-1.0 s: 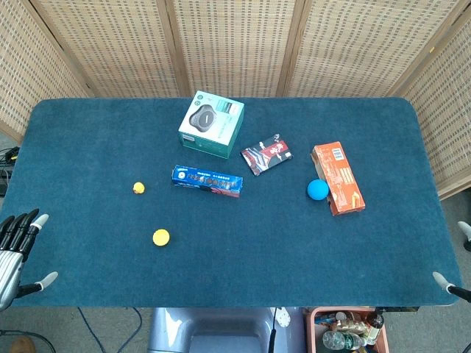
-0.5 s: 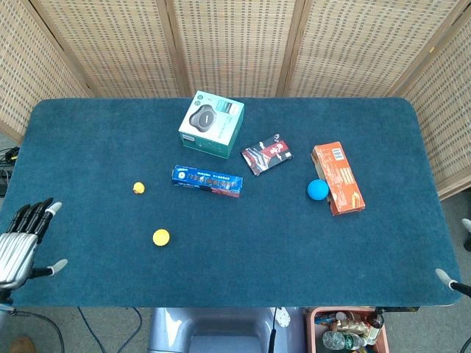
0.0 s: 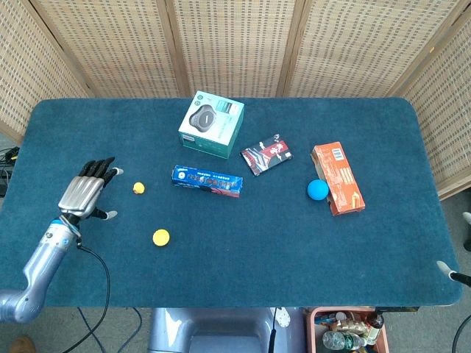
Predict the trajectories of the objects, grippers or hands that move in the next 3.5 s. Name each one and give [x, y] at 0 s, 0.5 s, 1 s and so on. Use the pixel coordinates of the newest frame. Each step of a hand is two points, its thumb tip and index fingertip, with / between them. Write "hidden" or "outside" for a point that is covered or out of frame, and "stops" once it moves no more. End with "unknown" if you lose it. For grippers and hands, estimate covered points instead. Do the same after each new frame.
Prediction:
small yellow toy chick: [138, 188] [138, 188] [138, 188] [138, 189] [143, 200] [146, 225] [157, 235] [160, 237]
left robot hand: [116, 213]/[121, 171] [132, 198]/[136, 174] [137, 194]/[140, 178] [137, 194]/[139, 182] [141, 206]/[146, 193] [144, 231]/[149, 218] [154, 241]/[161, 228] [152, 244]/[166, 204]
right robot hand: [439, 263]/[464, 214] [444, 263]/[469, 215] [446, 263]/[470, 215] [447, 263]/[470, 215] [445, 263]/[470, 215] [448, 263]/[470, 215] [452, 264]/[470, 217] [454, 265]/[470, 218]

